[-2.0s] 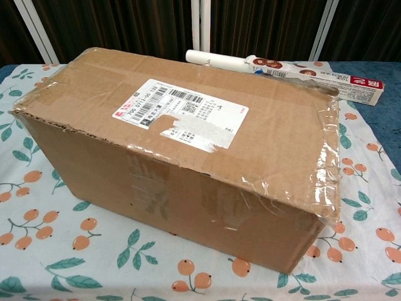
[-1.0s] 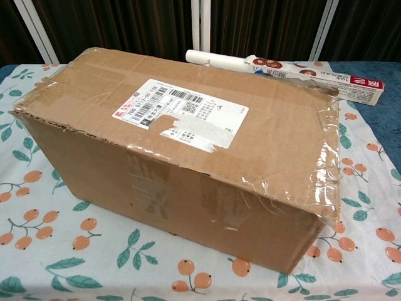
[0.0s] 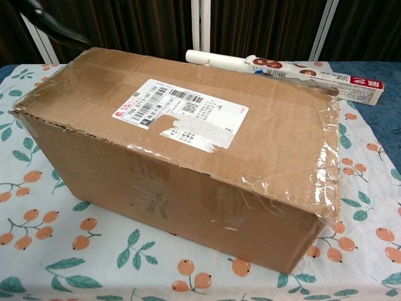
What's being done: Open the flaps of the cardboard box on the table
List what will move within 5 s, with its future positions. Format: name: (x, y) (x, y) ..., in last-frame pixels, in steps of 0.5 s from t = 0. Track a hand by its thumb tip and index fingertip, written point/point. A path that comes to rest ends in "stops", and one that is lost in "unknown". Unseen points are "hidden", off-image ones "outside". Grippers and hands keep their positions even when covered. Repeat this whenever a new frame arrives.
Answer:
left robot hand: (90, 45)/(110, 0) (151, 33)/(175, 21) (157, 46)/(180, 38) outside outside outside outside (90, 107)/(123, 13) (119, 128)/(184, 33) (135, 117)/(200, 24) (150, 67)/(209, 0)

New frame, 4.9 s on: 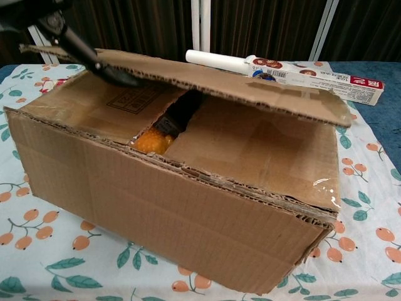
brown cardboard box: (180, 153) (180, 153) (180, 153) (180, 153) (180, 153) (180, 153) (180, 153) (173, 152) (165, 151) (160, 149) (156, 149)
left robot hand: (139, 82)/(200, 0) (195, 5)/(244, 0) outside outside outside outside outside outside outside outside outside
right robot hand: outside outside outside outside outside outside (206, 101)/(141, 15) (168, 93)/(103, 12) (107, 46)/(49, 0) (57, 14)/(6, 0) (19, 0)/(0, 0)

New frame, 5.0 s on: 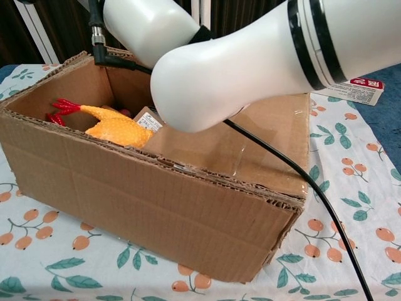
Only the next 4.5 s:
brown cardboard box: (156, 149) (156, 149) (156, 149) (157, 149) (164, 150) (183, 154) (188, 156) stops
right robot hand: (19, 0)/(0, 0) outside (193, 71)/(151, 83) (195, 81)/(163, 98) (206, 67)/(187, 87) (250, 20)/(225, 41) (288, 0)/(264, 8) outside outside outside

